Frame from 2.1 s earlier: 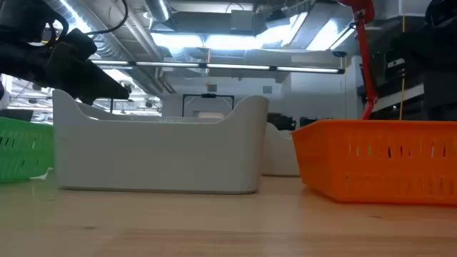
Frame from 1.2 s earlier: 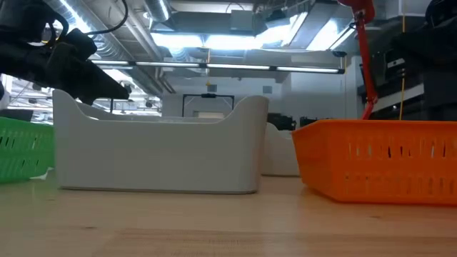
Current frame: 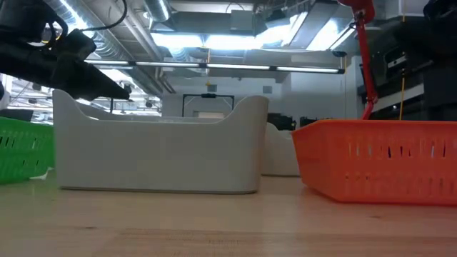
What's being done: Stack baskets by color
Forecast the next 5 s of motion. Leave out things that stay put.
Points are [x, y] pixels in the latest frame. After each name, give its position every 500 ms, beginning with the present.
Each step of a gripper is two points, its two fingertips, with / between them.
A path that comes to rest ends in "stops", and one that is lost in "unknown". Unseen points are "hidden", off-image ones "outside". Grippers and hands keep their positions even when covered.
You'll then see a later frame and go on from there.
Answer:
gray plastic bin: [300, 151] [300, 151] [300, 151] [300, 151] [300, 151] [300, 151] [300, 151] [286, 130] [252, 75] [213, 39] [204, 85]
robot's left gripper: [129, 95]/[128, 94] [130, 89]/[129, 89] [128, 27]/[128, 22] [130, 31]/[129, 27] [133, 47]/[133, 46] stops
robot's right gripper: [402, 28]/[396, 32] outside [332, 11]/[332, 13] [294, 75]/[294, 76] [286, 110]/[285, 111] [288, 126]/[286, 125] [294, 134]/[291, 133] [300, 150]/[299, 149] [285, 95]/[285, 95] [224, 25]/[224, 25] [214, 86]/[214, 86]

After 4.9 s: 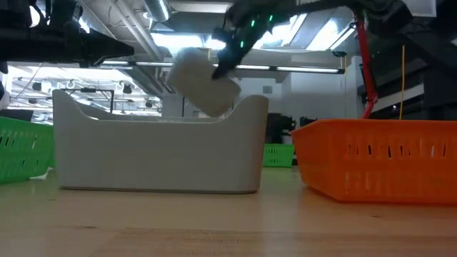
gray plastic bin: [204, 83] [207, 95] [208, 99] [201, 126] [201, 126] [201, 126] [201, 126] [201, 124] [199, 115] [196, 106] [200, 109]
robot's left gripper: [133, 50]/[133, 49] [133, 51]/[133, 51] [133, 52]/[133, 51] [133, 52]/[133, 51] [133, 52]/[133, 51] [133, 57]/[134, 56] stops
robot's right gripper: [212, 78]/[212, 78] [220, 92]/[220, 92] [221, 96]/[221, 95] [217, 93]/[218, 92] [199, 107]/[200, 104] [196, 99]/[197, 96] [201, 107]/[201, 104] [206, 112]/[207, 110] [207, 112]/[207, 112] [208, 92]/[208, 92] [212, 96]/[212, 96]

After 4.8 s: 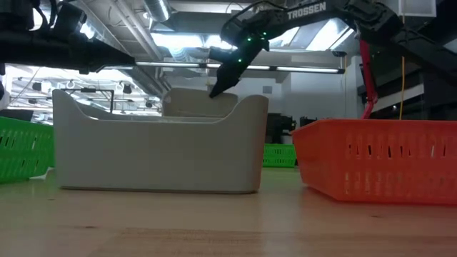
gray plastic bin: [200, 108] [201, 111] [201, 112] [201, 116] [201, 121] [201, 125] [201, 127] hidden hidden hidden hidden
robot's right gripper: [211, 95]/[211, 95] [213, 99]/[213, 99] [213, 99]/[213, 99] [214, 110]/[214, 110] [212, 109]/[212, 109] [214, 110]/[214, 110] [215, 111]/[215, 111] [215, 111]/[215, 111] [225, 52]/[220, 61] [289, 53]/[283, 66] [319, 96]/[313, 102]

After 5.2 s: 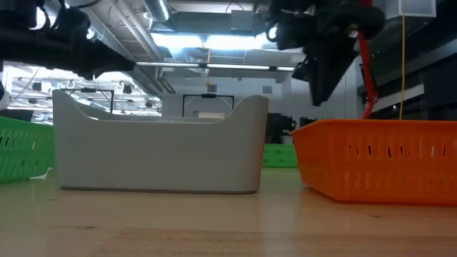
robot's left gripper: [133, 67]/[134, 66] [132, 79]/[133, 78] [132, 79]/[133, 78] [135, 70]/[136, 69] [135, 70]/[136, 69] [136, 88]/[136, 86] [140, 100]/[138, 101] [153, 106]/[149, 106] [146, 129]/[140, 129] [155, 147]/[149, 149] [152, 104]/[152, 104]
robot's right gripper: [323, 101]/[317, 105] [294, 97]/[289, 101] [335, 97]/[328, 104] [279, 152]/[279, 152] [199, 125]/[201, 126] [277, 118]/[277, 119] [351, 92]/[348, 96] [359, 82]/[356, 88] [361, 87]/[358, 93] stops

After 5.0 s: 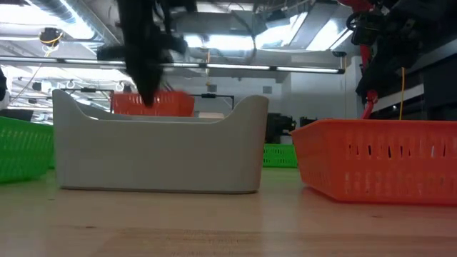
orange slotted basket: [153, 108] [130, 110] [129, 124] hidden hidden hidden hidden hidden hidden hidden hidden
green slotted basket: [57, 154] [57, 154] [57, 154] [57, 154] [57, 154] [57, 154] [57, 154] hidden hidden hidden [273, 156]
robot's left gripper: [152, 104]/[152, 104] [121, 108]/[121, 108] [131, 125]/[131, 125] [136, 136]/[136, 136] [138, 136]/[138, 136] [140, 127]/[138, 129] [73, 114]/[71, 114] [207, 98]/[207, 98] [125, 95]/[124, 95] [197, 135]/[197, 135] [201, 99]/[201, 99]

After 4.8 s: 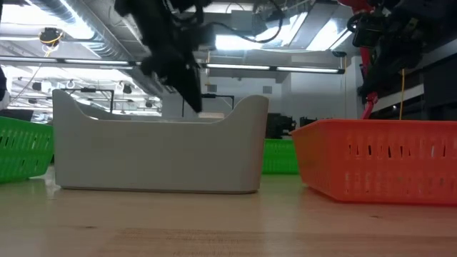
gray plastic bin: [161, 146] [161, 146] [162, 146] [160, 137] [155, 122] [151, 107] [163, 100] [186, 98] [208, 96] [209, 105] [203, 107]
robot's left gripper: [201, 110]/[201, 110] [202, 101]/[201, 101] [204, 112]/[202, 112] [205, 117]/[203, 115] [198, 130]/[194, 128] [192, 156]/[191, 156] [211, 73]/[211, 73] [214, 74]/[214, 74] [219, 95]/[219, 95] [212, 113]/[212, 113] [206, 108]/[206, 108]
robot's right gripper: [365, 87]/[362, 94] [367, 89]/[364, 95] [371, 92]/[368, 98] [372, 93]/[369, 99] [372, 93]/[369, 99] [373, 94]/[369, 100] [375, 95]/[371, 101] stops

